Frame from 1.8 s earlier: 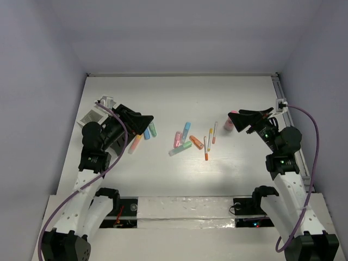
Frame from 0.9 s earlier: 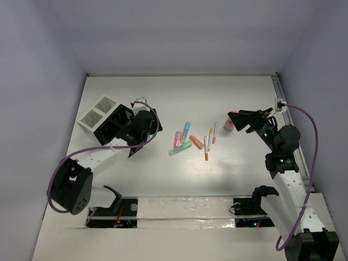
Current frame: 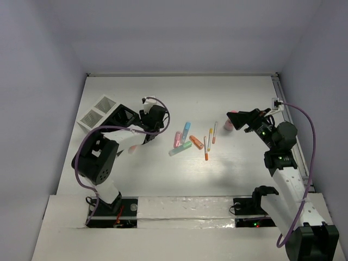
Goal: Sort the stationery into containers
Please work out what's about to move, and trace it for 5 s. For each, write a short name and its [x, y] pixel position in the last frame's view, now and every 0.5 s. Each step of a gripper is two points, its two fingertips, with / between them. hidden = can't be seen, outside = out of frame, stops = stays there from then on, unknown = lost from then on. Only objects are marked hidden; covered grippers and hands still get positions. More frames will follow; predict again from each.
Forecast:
robot's left gripper: [150, 122]/[156, 121] [150, 124]/[155, 124] [148, 125]/[154, 125] [152, 123]/[154, 123] [152, 78]/[156, 77] [105, 86]/[108, 84] [96, 95]/[99, 93] [96, 94]/[99, 93] [94, 94]/[99, 91] [138, 88]/[143, 86] [146, 132]/[151, 131]

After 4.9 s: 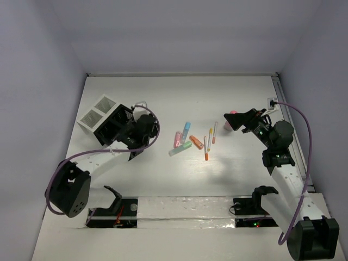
robot's left gripper: [147, 127]/[152, 126] [145, 135]/[150, 134] [143, 137]/[148, 135] [146, 135]/[149, 135] [149, 100]/[152, 99] [113, 95]/[115, 93] [108, 103]/[110, 101] [106, 106]/[109, 105] [103, 108]/[109, 105] [150, 101]/[157, 100] [172, 138]/[178, 139]
robot's right gripper: [225, 113]/[234, 113] [224, 113]/[233, 113] [224, 113]/[233, 113] [224, 113]/[232, 113] [223, 114]/[231, 114] [220, 115]/[228, 115] [219, 116]/[226, 115] [218, 116]/[226, 115] [218, 116]/[226, 115] [217, 116]/[226, 116] [215, 117]/[224, 117]

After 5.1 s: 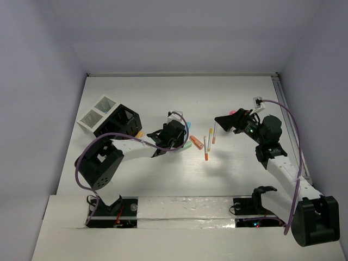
robot's left gripper: [173, 139]/[180, 140] [174, 139]/[178, 140] [173, 136]/[176, 136] [146, 90]/[148, 89] [109, 92]/[112, 91] [103, 98]/[105, 97] [102, 105]/[105, 103] [108, 99]/[114, 97] [173, 120]/[179, 120] [197, 148]/[203, 149] [192, 144]/[198, 144]
robot's right gripper: [215, 117]/[224, 117] [214, 118]/[223, 118] [213, 118]/[223, 118] [212, 119]/[221, 119] [211, 118]/[221, 118] [211, 119]/[221, 119] [212, 119]/[222, 119] [212, 118]/[222, 118] [217, 115]/[230, 118] [219, 115]/[232, 119] [215, 118]/[227, 120]

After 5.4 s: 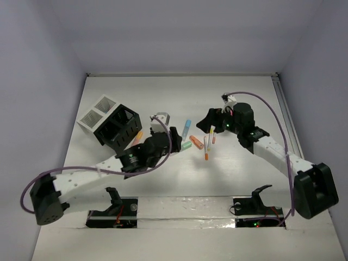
small orange correction tape: [196, 142] [196, 142] [196, 142] [197, 142] [197, 140] [183, 131] [152, 116] [121, 102] [110, 97] [111, 98] hidden
robot's left gripper: [171, 137]/[179, 137] [141, 123]/[156, 124] [112, 123]/[132, 122] [108, 124]/[130, 122] [108, 124]/[130, 122] [103, 122]/[125, 119] [99, 121]/[120, 117] stops
robot's right gripper: [197, 124]/[208, 122] [193, 141]/[206, 138] [192, 138]/[203, 135] [191, 142]/[200, 138] [195, 139]/[198, 138] [176, 114]/[180, 112] [123, 96]/[126, 96] [106, 91]/[108, 90] [111, 94]/[115, 93] [108, 96]/[115, 95] [102, 102]/[115, 97]

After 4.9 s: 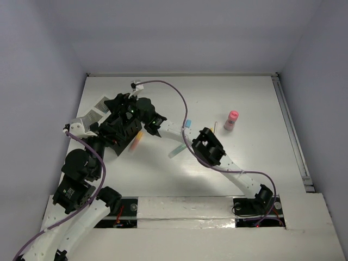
robot's left gripper: [99, 121]/[120, 116] [100, 121]/[121, 116] [128, 129]/[146, 126] [132, 142]/[148, 138] [133, 142]/[149, 138] [135, 142]/[151, 138] [144, 142]/[161, 139] [134, 143]/[151, 139] [132, 143]/[148, 138] [135, 142]/[151, 138] [147, 142]/[165, 140]
robot's right gripper: [104, 101]/[116, 97] [113, 96]/[126, 90] [182, 113]/[198, 111] [196, 132]/[211, 128] [196, 136]/[210, 130] [196, 136]/[210, 131] [194, 138]/[209, 132] [195, 138]/[209, 132] [192, 140]/[206, 133] stops

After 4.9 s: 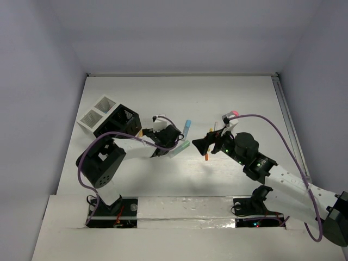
robot's left gripper: [149, 142]/[166, 140] [135, 135]/[152, 130] [134, 137]/[151, 133] [136, 138]/[152, 135] [144, 139]/[160, 136] [151, 138]/[154, 137] [151, 121]/[153, 120] [97, 101]/[99, 100] [87, 110]/[88, 108] [77, 108]/[78, 107] [77, 107]/[79, 106]

